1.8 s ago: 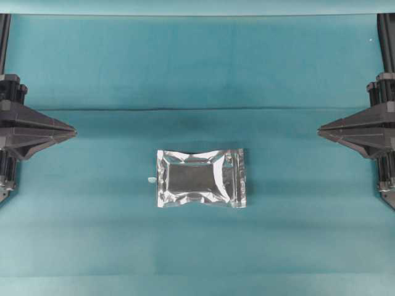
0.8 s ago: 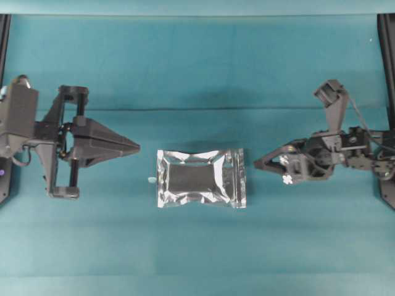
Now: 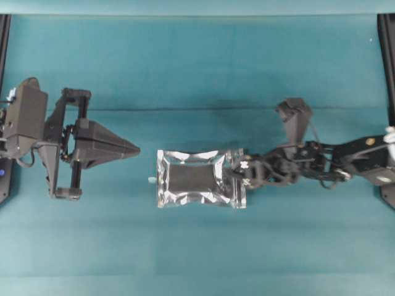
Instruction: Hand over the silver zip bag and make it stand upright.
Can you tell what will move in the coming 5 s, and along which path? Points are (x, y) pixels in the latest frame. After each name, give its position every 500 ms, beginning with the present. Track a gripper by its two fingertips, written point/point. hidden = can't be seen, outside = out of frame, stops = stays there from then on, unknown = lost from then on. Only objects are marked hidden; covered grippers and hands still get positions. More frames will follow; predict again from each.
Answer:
silver zip bag: (201, 178) (200, 178) (196, 180) (201, 177) (211, 177) (213, 166) (210, 158) (204, 162) (201, 165) stops
robot's left gripper: (142, 149)/(142, 149) (141, 150)/(141, 150) (141, 150)/(141, 150) (141, 150)/(141, 150) (140, 150)/(140, 150) (133, 150)/(133, 150) (121, 150)/(121, 150) (119, 152)/(119, 152) (118, 150)/(118, 151) (132, 138)/(132, 167) (156, 144)/(157, 184)
robot's right gripper: (228, 169)/(251, 165) (213, 171)/(236, 166) (226, 174)/(228, 173) (227, 165)/(227, 165) (224, 162)/(224, 162) (215, 162)/(215, 162) (205, 141)/(205, 141) (196, 150)/(196, 150) (194, 154)/(194, 154) stops

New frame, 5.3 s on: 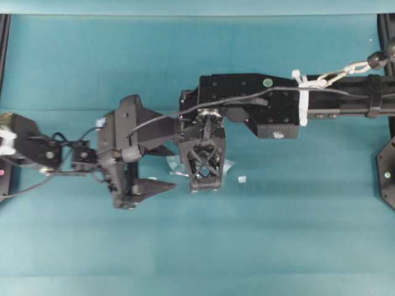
robot's left gripper: (177, 148)/(179, 187) (200, 145)/(204, 182) (203, 151)/(206, 173) (203, 158)/(204, 170) (203, 160)/(204, 172) (203, 161)/(204, 172) (203, 162)/(204, 174) (202, 163)/(203, 174) stops
robot's right gripper: (194, 157)/(194, 157) (192, 157)/(192, 157) (190, 156)/(190, 156) (193, 156)/(193, 156) (194, 166)/(192, 150) (201, 174)/(198, 131) (231, 161)/(235, 116) (237, 160)/(241, 113) (257, 162)/(261, 115) (264, 170)/(265, 124) (262, 170)/(263, 124)

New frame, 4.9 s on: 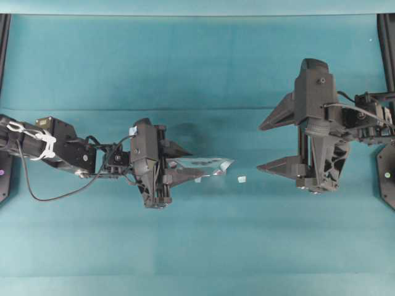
robot's right gripper: (262, 170)/(263, 124) (262, 173)/(263, 126) (263, 174)/(263, 127) (263, 175)/(263, 128) (263, 175)/(264, 128) (263, 175)/(264, 129) (263, 176)/(264, 129) (263, 176)/(264, 129) stops

